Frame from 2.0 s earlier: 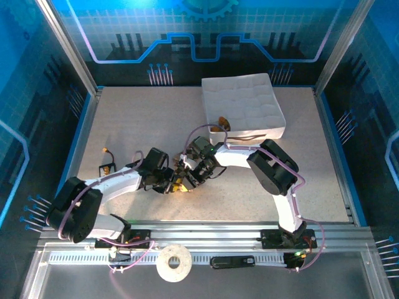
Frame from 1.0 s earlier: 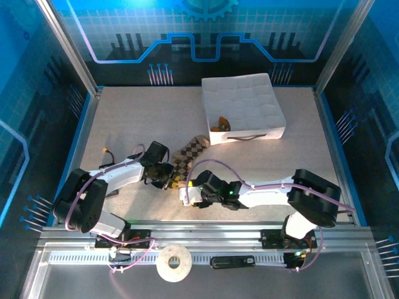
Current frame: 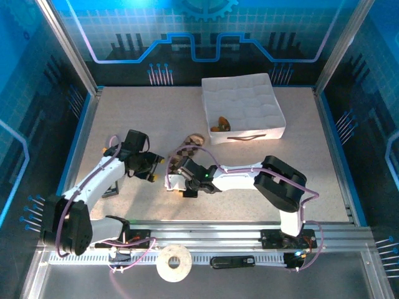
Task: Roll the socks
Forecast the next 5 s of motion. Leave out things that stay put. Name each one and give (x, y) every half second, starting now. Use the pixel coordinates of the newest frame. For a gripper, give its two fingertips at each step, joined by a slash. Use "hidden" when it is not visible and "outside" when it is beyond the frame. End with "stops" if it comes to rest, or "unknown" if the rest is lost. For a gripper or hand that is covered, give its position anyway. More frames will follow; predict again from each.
brown argyle socks: (184, 159) (182, 160) (183, 161) (183, 162) (181, 164) (181, 164) (180, 163) (180, 161) (182, 161) (183, 164) (183, 168)
robot's left gripper: (157, 175)/(162, 164) (163, 187)/(168, 178) (169, 189)/(174, 179) (173, 184)/(173, 184) (166, 188)/(166, 187) (166, 188)/(166, 188) (164, 187)/(166, 182) (156, 189)/(161, 176) (164, 186)/(168, 174) (169, 184)/(169, 183) (166, 191)/(166, 191)
robot's right gripper: (181, 187)/(181, 187) (181, 187)/(181, 187) (181, 186)/(181, 186) (182, 188)/(183, 186) (186, 198)/(185, 184) (173, 191)/(173, 185) (173, 186)/(174, 185) (174, 184)/(174, 183) (175, 180)/(175, 180) (177, 184)/(180, 182) (180, 199)/(180, 185)

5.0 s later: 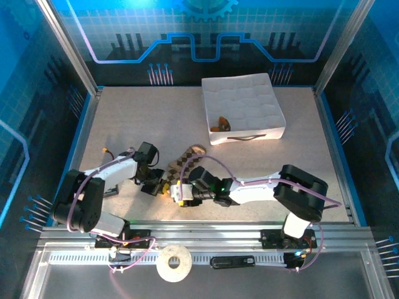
brown argyle socks: (183, 168) (183, 169) (186, 165) (186, 164) (187, 164) (188, 164) (187, 164) (188, 161) (187, 160) (188, 161) (187, 166)
robot's left gripper: (166, 191)/(166, 191) (165, 191)/(166, 190) (159, 189)/(165, 177) (163, 181)/(167, 173) (169, 188)/(173, 180) (172, 184)/(175, 180) (172, 184)/(175, 179) (164, 180)/(170, 169) (161, 186)/(166, 173) (170, 182)/(174, 173) (172, 182)/(172, 182)
robot's right gripper: (180, 199)/(179, 186) (174, 192)/(174, 189) (176, 188)/(176, 187) (180, 185)/(180, 184) (180, 184)/(181, 183) (185, 189)/(187, 182) (180, 191)/(180, 181) (179, 180)/(179, 180) (179, 179)/(179, 179) (179, 179)/(180, 179) (182, 185)/(185, 182)

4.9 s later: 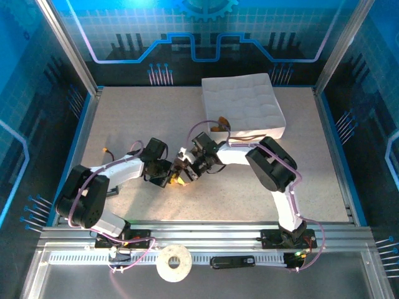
brown argyle socks: (188, 164) (185, 173) (186, 173) (188, 172) (191, 170) (192, 171) (191, 173) stops
robot's left gripper: (173, 179)/(173, 179) (167, 190)/(167, 190) (167, 190)/(168, 189) (164, 192)/(171, 180) (168, 186)/(174, 178) (175, 184)/(179, 178) (172, 188)/(173, 186) (174, 191)/(175, 189) (174, 191)/(176, 189) (174, 191)/(176, 189) (167, 191)/(176, 178)
robot's right gripper: (180, 182)/(182, 180) (181, 200)/(183, 187) (177, 193)/(178, 186) (181, 186)/(181, 186) (186, 184)/(186, 184) (186, 184)/(187, 184) (189, 190)/(192, 182) (184, 198)/(187, 186) (184, 196)/(188, 185) (180, 193)/(182, 187) (182, 185)/(183, 185)

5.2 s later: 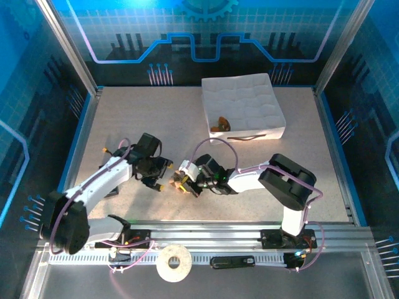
robot's left gripper: (163, 185)/(170, 170) (174, 184)/(180, 175) (179, 183)/(181, 181) (175, 190)/(176, 189) (176, 190)/(177, 189) (176, 189)/(177, 187) (164, 185)/(175, 170) (176, 181)/(184, 173) (180, 184)/(186, 180) (170, 189)/(171, 187) (172, 189)/(173, 188)
robot's right gripper: (183, 185)/(183, 184) (186, 183)/(187, 183) (186, 182)/(186, 182) (186, 193)/(188, 183) (185, 196)/(189, 185) (182, 190)/(184, 187) (187, 187)/(187, 186) (190, 185)/(190, 185) (190, 184)/(190, 184) (178, 189)/(179, 185) (182, 198)/(185, 186)

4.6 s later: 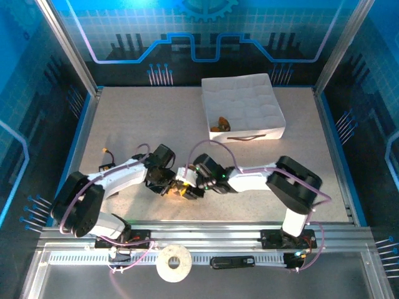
brown argyle socks: (185, 179) (185, 179) (185, 178) (185, 177) (189, 177) (191, 176) (190, 175) (189, 174) (189, 172) (189, 171) (191, 169)
robot's left gripper: (170, 189)/(171, 188) (172, 189)/(173, 187) (171, 188)/(173, 187) (159, 187)/(170, 174) (169, 187)/(179, 177) (179, 184)/(183, 181) (179, 184)/(183, 181) (178, 182)/(182, 178) (170, 180)/(180, 166) (175, 179)/(185, 168) (182, 177)/(186, 173)
robot's right gripper: (183, 193)/(184, 185) (180, 197)/(184, 186) (180, 189)/(181, 188) (184, 187)/(184, 187) (189, 187)/(189, 186) (189, 187)/(193, 183) (188, 191)/(194, 180) (187, 183)/(188, 181) (189, 179)/(189, 179) (191, 177)/(191, 177) (191, 176)/(193, 175)

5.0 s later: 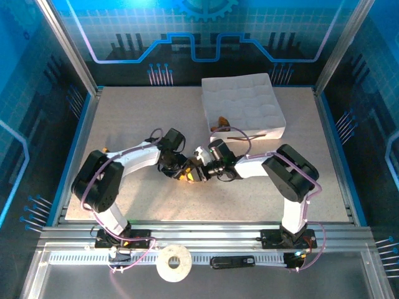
brown argyle socks: (191, 169) (189, 169) (187, 169) (187, 167) (187, 164) (189, 166) (184, 169) (181, 171) stops
robot's left gripper: (182, 177)/(186, 173) (183, 176)/(185, 174) (180, 175)/(183, 172) (160, 177)/(171, 163) (172, 175)/(181, 162) (180, 169)/(183, 166) (175, 176)/(178, 172) (172, 178)/(175, 174) (166, 178)/(175, 167) (167, 174)/(175, 162) (173, 171)/(180, 163)
robot's right gripper: (191, 176)/(193, 175) (195, 189)/(200, 176) (187, 177)/(189, 173) (187, 172)/(187, 172) (187, 168)/(187, 168) (191, 175)/(195, 171) (187, 181)/(191, 169) (179, 180)/(181, 174) (180, 173)/(180, 173) (183, 171)/(183, 171) (187, 170)/(187, 170)

